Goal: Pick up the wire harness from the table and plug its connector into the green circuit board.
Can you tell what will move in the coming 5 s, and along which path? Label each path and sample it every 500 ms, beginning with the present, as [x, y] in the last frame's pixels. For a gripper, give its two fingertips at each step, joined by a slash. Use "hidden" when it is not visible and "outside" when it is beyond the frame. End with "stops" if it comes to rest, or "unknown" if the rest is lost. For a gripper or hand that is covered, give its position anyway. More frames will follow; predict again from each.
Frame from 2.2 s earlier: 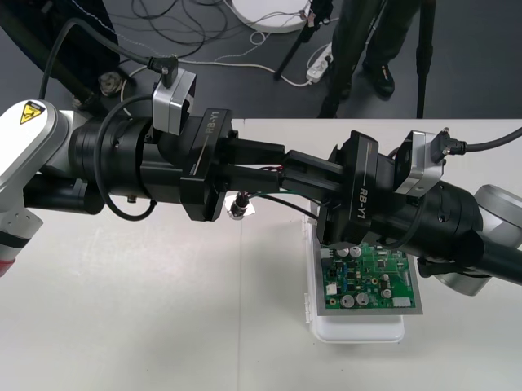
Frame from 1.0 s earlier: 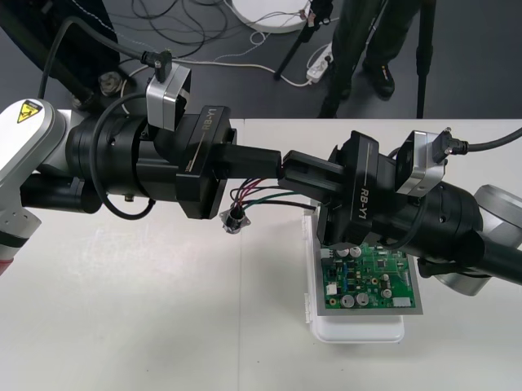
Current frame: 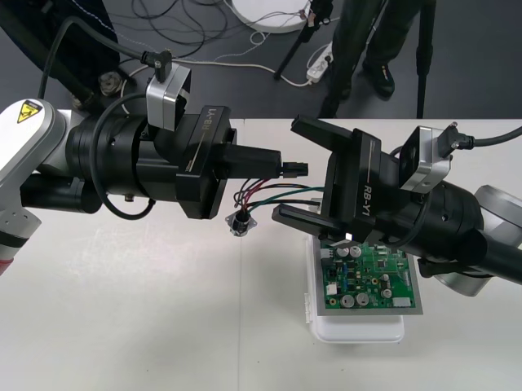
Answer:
wire harness with connectors: [268, 195] [255, 210] [242, 225] [228, 239] [238, 261] [252, 266] [267, 271] [276, 273] [280, 274] stops
robot's left gripper: [275, 172]/[275, 172] [267, 173]/[267, 172] [234, 192]/[234, 192] [220, 231]/[220, 231] [233, 256]/[233, 255] [252, 269]/[252, 268] [268, 273]/[269, 273] [286, 270]/[286, 269] [289, 273]/[289, 272] [293, 273]/[293, 272] [294, 271]/[294, 270]
robot's right gripper: [276, 202]/[292, 123] [285, 197]/[298, 120] [336, 216]/[340, 137] [370, 249]/[367, 174] [431, 287]/[414, 221] [461, 310]/[437, 252] [462, 282]/[444, 229] [442, 278]/[433, 227] [427, 278]/[419, 227] [424, 273]/[414, 222] [439, 280]/[429, 229]

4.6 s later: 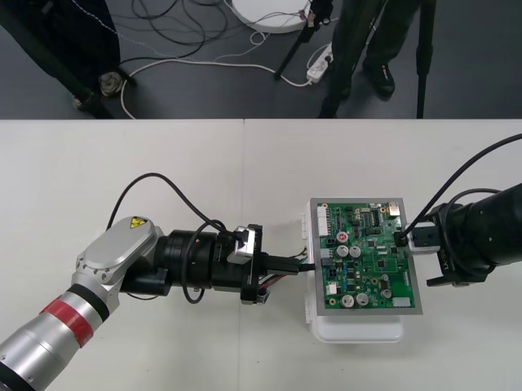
robot's right gripper: [428, 275]/[416, 225] [440, 278]/[429, 227] [429, 270]/[415, 220] [427, 269]/[413, 219] [423, 272]/[413, 221] [420, 275]/[411, 224] [416, 275]/[407, 223] stops

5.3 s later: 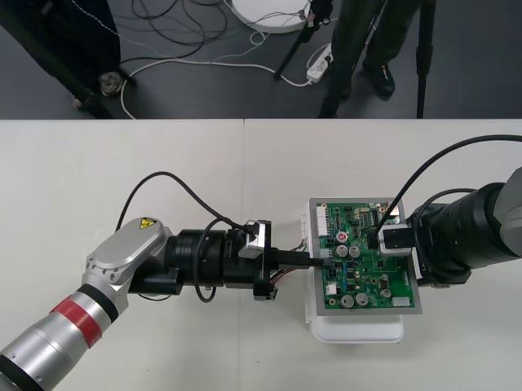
robot's left gripper: [305, 266]/[305, 266] [307, 267]/[307, 266] [308, 267]/[308, 267] [309, 282]/[309, 250] [309, 290]/[308, 235] [273, 288]/[274, 235] [211, 295]/[223, 240] [154, 287]/[171, 224] [111, 261]/[132, 192] [82, 252]/[106, 180] [81, 258]/[104, 188]
robot's right gripper: [415, 276]/[406, 225] [415, 276]/[406, 225] [415, 276]/[406, 225] [415, 277]/[406, 226] [414, 271]/[404, 222] [427, 271]/[416, 224] [417, 262]/[405, 213] [427, 249]/[411, 195] [449, 236]/[429, 176] [463, 227]/[440, 166] outside/[495, 167]

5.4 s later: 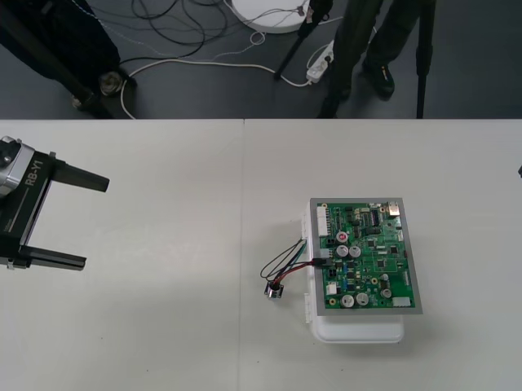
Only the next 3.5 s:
robot's right gripper: outside/[520, 172] [520, 257]/[491, 186] [500, 260]/[479, 185] [505, 263]/[481, 190] [492, 272]/[472, 199] [492, 279]/[472, 207] stops

